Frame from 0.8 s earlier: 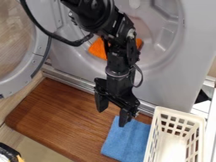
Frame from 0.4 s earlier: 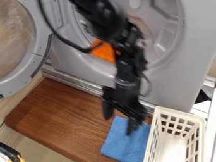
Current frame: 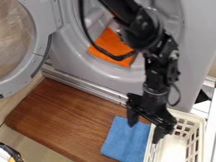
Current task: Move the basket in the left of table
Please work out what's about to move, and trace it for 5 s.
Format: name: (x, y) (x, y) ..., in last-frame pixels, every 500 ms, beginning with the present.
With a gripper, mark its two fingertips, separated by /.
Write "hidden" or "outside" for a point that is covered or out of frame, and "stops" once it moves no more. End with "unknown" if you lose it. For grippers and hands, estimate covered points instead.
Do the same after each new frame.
white plastic basket: (175, 141) (175, 141) (175, 141) (175, 144) (166, 141) (148, 146) (99, 139) (71, 123) (65, 114) (63, 112) (62, 114)
blue cloth: (128, 140) (128, 140) (128, 140) (128, 140) (124, 138) (123, 136) stops
black robot gripper: (131, 126)/(155, 143) (138, 135)/(162, 150) (143, 141)/(156, 148) (148, 142)/(156, 147) (142, 138)/(149, 143) (125, 142)/(131, 147) (79, 128)/(84, 134) (54, 112)/(60, 117) (50, 106)/(55, 110) (47, 103)/(60, 111) (44, 101)/(65, 113)

